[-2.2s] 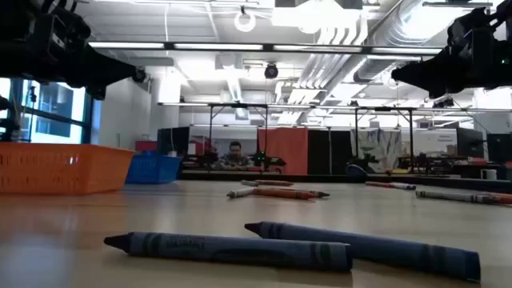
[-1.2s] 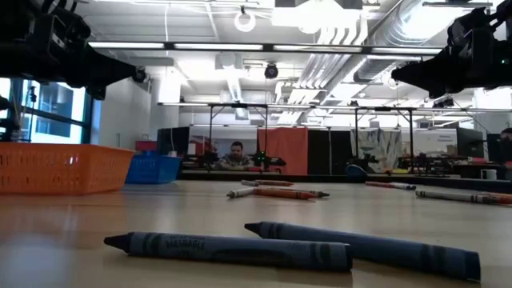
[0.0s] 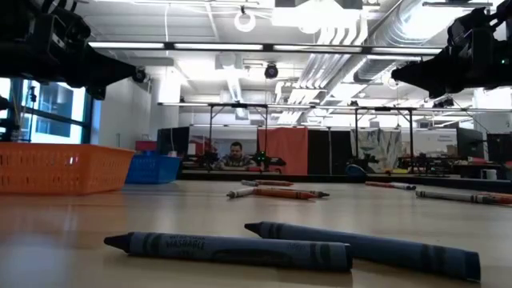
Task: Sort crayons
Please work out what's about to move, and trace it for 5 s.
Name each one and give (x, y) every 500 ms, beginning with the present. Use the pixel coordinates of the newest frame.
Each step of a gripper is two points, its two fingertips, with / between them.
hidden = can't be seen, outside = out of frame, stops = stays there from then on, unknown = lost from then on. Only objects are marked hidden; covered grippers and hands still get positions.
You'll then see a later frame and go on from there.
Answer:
robot's right gripper: (391, 77)/(391, 77) (391, 77)/(391, 77) (391, 77)/(391, 77) (391, 77)/(391, 77) (391, 77)/(391, 77) (391, 77)/(391, 77) (391, 77)/(391, 77) (391, 72)/(391, 72) (393, 64)/(393, 64) (393, 66)/(393, 66) (397, 73)/(397, 73)

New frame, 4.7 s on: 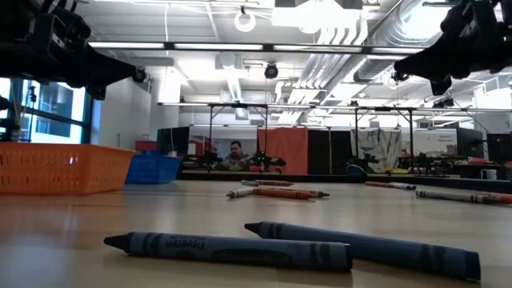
light gray crayon: (406, 186) (406, 186) (406, 186) (406, 186) (406, 186) (406, 186) (409, 186) (414, 186) stops
robot's right gripper: (394, 69)/(394, 69) (396, 72)/(396, 72) (401, 95)/(401, 95) (404, 124)/(404, 124) (413, 144)/(414, 144) (404, 160)/(413, 160) (400, 179)/(410, 178) (393, 185)/(402, 184) (392, 185)/(401, 184) (396, 185)/(400, 184) (397, 189)/(402, 189)

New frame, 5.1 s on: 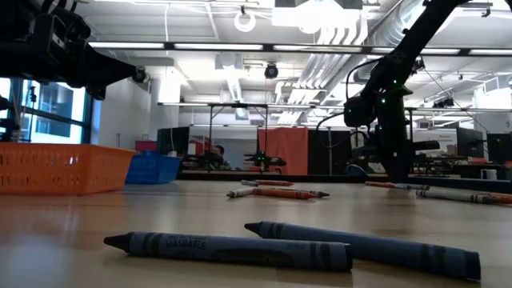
blue crayon: (401, 185) (390, 176) (345, 150) (247, 109) (192, 117) (162, 126) hidden hidden hidden hidden hidden
robot's right gripper: (397, 190)/(402, 189) (399, 188)/(399, 188) (335, 151)/(335, 151) (244, 102)/(244, 102) (184, 110)/(185, 110) (160, 124)/(160, 124) (153, 122)/(157, 127) (169, 123)/(177, 130) (257, 114)/(263, 116) (318, 166)/(323, 165) (339, 160)/(346, 159)

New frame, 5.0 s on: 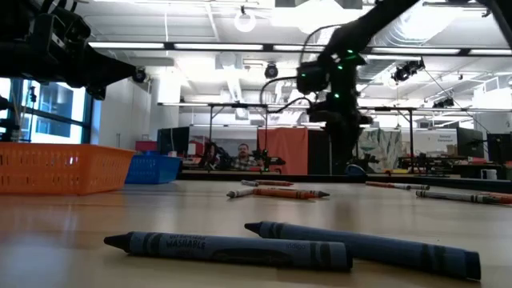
orange crayon: (380, 184) (380, 184) (380, 184) (380, 184) (380, 184) (379, 184) (378, 184) (314, 142) (226, 93) (182, 85) (133, 89)
pale blue crayon: (402, 186) (402, 186) (402, 186) (402, 186) (402, 186) (409, 186) (434, 186) (442, 186) (430, 186) (422, 186) (422, 186)
light gray crayon: (416, 186) (416, 186) (416, 186) (416, 186) (416, 186) (415, 186) (446, 186) (466, 187) stops
robot's right gripper: (339, 160)/(346, 159) (360, 169)/(369, 168) (363, 170)/(372, 168) (371, 178)/(380, 177) (369, 189)/(377, 188) (371, 189)/(373, 189) (371, 186)/(371, 186) (306, 140)/(306, 140) (221, 88)/(221, 88) (180, 81)/(180, 81) (132, 76)/(132, 76)

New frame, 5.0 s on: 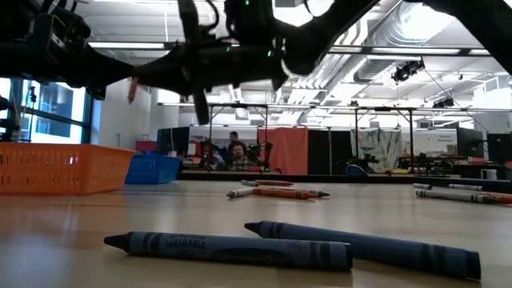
orange crayon: (133, 89) (90, 108) (86, 118) hidden hidden hidden hidden hidden hidden hidden hidden
robot's right gripper: (132, 76)/(132, 76) (91, 95)/(91, 95) (87, 108)/(90, 112) (99, 118)/(110, 130) (230, 148)/(235, 149) (367, 154)/(372, 153) (417, 180)/(423, 181) (432, 185)/(439, 186) (443, 188)/(451, 189) (458, 206)/(468, 206) (451, 206)/(453, 206)

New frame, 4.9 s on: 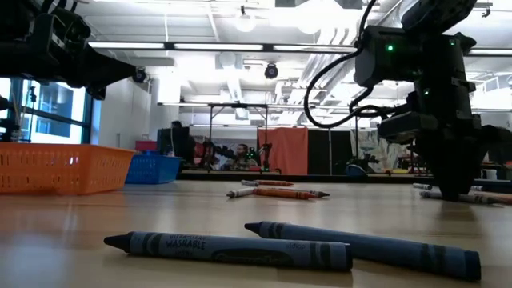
gray crayon: (458, 197) (441, 189) (334, 91) (266, 68) hidden hidden hidden hidden hidden hidden hidden
robot's right gripper: (450, 207)/(457, 206) (438, 194)/(438, 194) (329, 96)/(329, 96) (264, 72)/(264, 73) outside outside outside outside outside outside outside

